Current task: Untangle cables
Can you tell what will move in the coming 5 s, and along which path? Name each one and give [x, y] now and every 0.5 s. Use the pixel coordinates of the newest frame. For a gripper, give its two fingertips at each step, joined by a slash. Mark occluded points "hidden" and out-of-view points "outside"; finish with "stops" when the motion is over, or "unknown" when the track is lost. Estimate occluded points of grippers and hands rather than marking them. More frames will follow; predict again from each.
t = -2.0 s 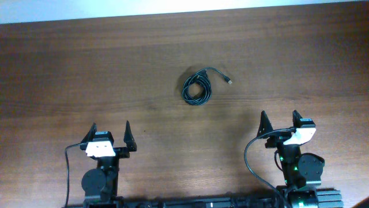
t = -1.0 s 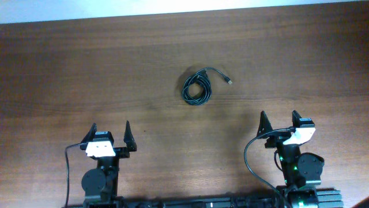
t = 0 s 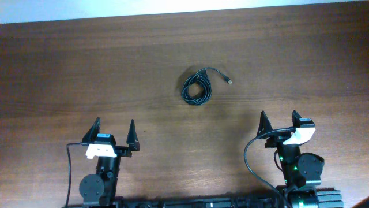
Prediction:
black cable: [198, 87] [198, 87] [198, 87] [198, 87] [198, 87] [180, 98] [165, 108] [172, 109] [191, 114] [198, 113] [197, 106]
black cable: [197, 88] [197, 88] [197, 88] [197, 88] [197, 88] [179, 100] [164, 111] [171, 112] [190, 116] [196, 115] [196, 108]
black cable: [197, 88] [197, 88] [197, 88] [197, 88] [197, 88] [179, 100] [164, 111] [171, 112] [190, 116] [196, 115] [196, 108]
robot's left gripper: [100, 119]/[131, 120] [99, 113]/[132, 118] [125, 75]/[155, 85] [176, 79]/[200, 87] [181, 90]/[192, 90] [159, 104]/[171, 95] [142, 96]/[168, 105] [148, 112]/[159, 114] [170, 111]/[173, 111] [183, 113]/[186, 113] [172, 94]/[175, 95]
robot's right gripper: [263, 112]/[291, 112] [263, 112]/[291, 112] [263, 112]/[291, 112] [263, 112]/[291, 112] [263, 112]/[291, 112] [263, 112]/[291, 112] [263, 112]/[291, 112] [263, 112]/[291, 112] [263, 112]/[291, 112] [269, 110]/[297, 113] [233, 120]/[249, 112]

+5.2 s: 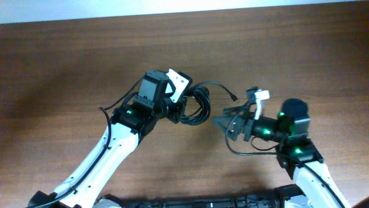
black cable: [197, 103] [196, 107] [195, 110] [192, 107] [194, 108] [195, 104] [193, 110] [185, 102] [187, 103] [193, 106] [195, 105]
black cable: [195, 106] [194, 110] [193, 112] [188, 110] [191, 111] [193, 107] [190, 114] [182, 105] [184, 106] [190, 108] [193, 108]
black cable: [195, 106] [194, 110] [193, 112] [188, 110] [191, 111] [193, 107] [190, 114] [182, 105] [184, 106] [190, 108] [193, 108]
robot's left gripper: [182, 98]/[184, 99] [188, 106]/[190, 107] [181, 97]/[183, 98] [185, 103]/[186, 104] [182, 101]/[183, 101] [170, 98]/[186, 100] [172, 109]/[181, 112] [151, 99]/[152, 99] [176, 113]/[176, 113] [179, 105]/[179, 105] [158, 101]/[158, 101]
robot's right gripper: [216, 118]/[225, 111] [201, 103]/[207, 102] [195, 112]/[213, 107] [194, 107]/[204, 102] [193, 107]/[193, 106] [196, 106]/[196, 106] [194, 113]/[194, 113] [189, 123]/[200, 115] [193, 113]/[193, 112] [200, 117]/[201, 116] [196, 120]/[206, 111]

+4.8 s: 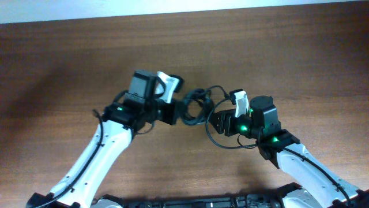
black cable: [198, 105] [191, 106] [185, 109] [157, 99] [193, 102] [181, 106] [168, 110] [158, 111] [158, 101] [172, 97] [178, 100]
black cable: [196, 107] [189, 109] [183, 112] [155, 102] [193, 105] [180, 109] [167, 113] [156, 114] [157, 103] [171, 100] [176, 102]
black cable: [196, 107] [189, 109] [183, 112] [155, 102] [193, 105] [181, 109] [168, 113] [158, 114] [159, 102] [173, 100] [177, 102]
robot's left gripper: [187, 109]/[187, 109] [178, 111]/[179, 111] [165, 114]/[166, 113] [140, 107]/[140, 106] [181, 105]/[181, 105] [156, 101]/[175, 104] [139, 115]/[153, 111] [148, 115]/[155, 113] [149, 100]/[149, 100] [161, 95]/[161, 95] [162, 95]/[162, 95]
robot's right gripper: [209, 116]/[218, 114] [192, 110]/[216, 100] [199, 108]/[200, 108] [193, 119]/[210, 112] [201, 115]/[218, 115] [211, 113]/[227, 117] [211, 113]/[227, 117] [211, 113]/[227, 117] [192, 115]/[212, 117] [179, 115]/[198, 118] [183, 114]/[201, 106]

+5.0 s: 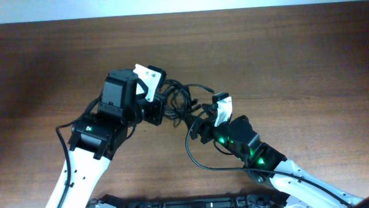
black cable: [179, 100] [198, 104] [210, 124] [210, 124] [212, 119] [214, 113] [192, 88] [173, 105] [170, 106] [172, 104] [181, 100]
black cable: [176, 102] [205, 106] [213, 122] [213, 121] [215, 115] [217, 108] [181, 87] [165, 106] [163, 108] [166, 106] [175, 103]
black cable: [177, 102] [210, 106] [215, 120] [215, 119] [217, 111] [219, 104] [185, 85] [157, 107] [153, 110] [156, 108] [169, 105]
robot's left gripper: [164, 96]/[164, 96] [144, 94]/[144, 94] [156, 94]/[181, 95] [212, 108]/[221, 111] [209, 110]/[215, 112] [203, 90]/[203, 90] [128, 69]/[128, 69] [162, 85]/[183, 86] [150, 97]/[162, 97] [148, 103]/[156, 104] [161, 82]/[161, 82]
robot's right gripper: [184, 114]/[202, 106] [220, 105]/[244, 110] [229, 109]/[253, 112] [238, 115]/[262, 121] [238, 117]/[263, 123] [228, 115]/[252, 119] [236, 104]/[253, 119] [235, 101]/[253, 109] [235, 108]/[254, 116] [235, 108]/[254, 117] [207, 116]/[226, 117]

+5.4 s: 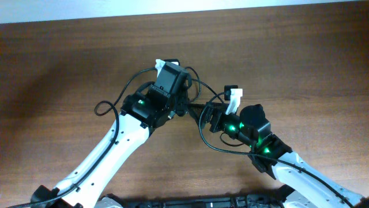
black cable: [187, 96] [186, 98] [196, 103] [172, 94] [184, 96] [195, 98] [195, 94] [194, 92] [194, 92] [200, 89] [198, 81]
black cable: [182, 100] [181, 102] [194, 104] [172, 96] [184, 100] [196, 104] [196, 99] [195, 96] [195, 96] [200, 90] [196, 81]
black cable: [178, 102] [178, 105] [196, 104] [172, 94] [185, 100] [198, 106] [196, 99] [194, 95] [194, 95] [200, 88] [197, 79]
robot's left gripper: [175, 91]/[175, 91] [180, 91]/[180, 91] [177, 97]/[177, 97] [162, 71]/[162, 71] [179, 77]/[179, 77] [187, 71]/[187, 71] [125, 45]/[125, 45] [161, 68]/[183, 69] [187, 90]/[195, 94] [187, 95]/[187, 95] [173, 75]/[173, 75]
robot's right gripper: [190, 106]/[206, 104] [186, 102]/[201, 102] [213, 101]/[231, 113] [219, 91]/[230, 87] [191, 108]/[204, 103] [201, 110]/[201, 110] [256, 107]/[259, 110] [247, 107]/[256, 114] [247, 108]/[256, 115] [235, 107]/[250, 114] [204, 97]/[216, 100]

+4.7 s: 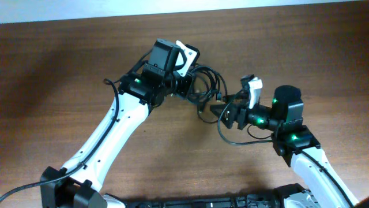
black cable: [202, 88] [192, 79] [188, 85] [192, 92] [198, 94] [235, 95] [237, 92] [251, 80] [274, 75] hidden hidden
black cable: [202, 88] [190, 81] [179, 88] [180, 98] [189, 107] [224, 112] [221, 108] [215, 105] [162, 103] [151, 104] [151, 104]
black cable: [203, 86] [191, 79] [183, 88] [187, 96] [194, 100] [232, 103] [234, 99] [234, 94] [205, 97] [201, 98] [201, 98]
robot's left gripper: [189, 77]/[189, 77] [164, 73]/[164, 73] [179, 87]/[179, 87] [107, 65]/[107, 65] [184, 65]/[184, 65] [100, 30]/[100, 30] [187, 81]/[206, 83] [209, 99]/[209, 99] [116, 105]/[116, 105] [100, 107]/[100, 107] [108, 108]/[108, 107]
robot's right gripper: [211, 107]/[223, 98] [194, 94]/[207, 94] [203, 85]/[203, 85] [249, 102]/[250, 104] [193, 101]/[208, 100] [231, 100]/[248, 111] [259, 91]/[275, 104] [235, 76]/[235, 76] outside outside outside

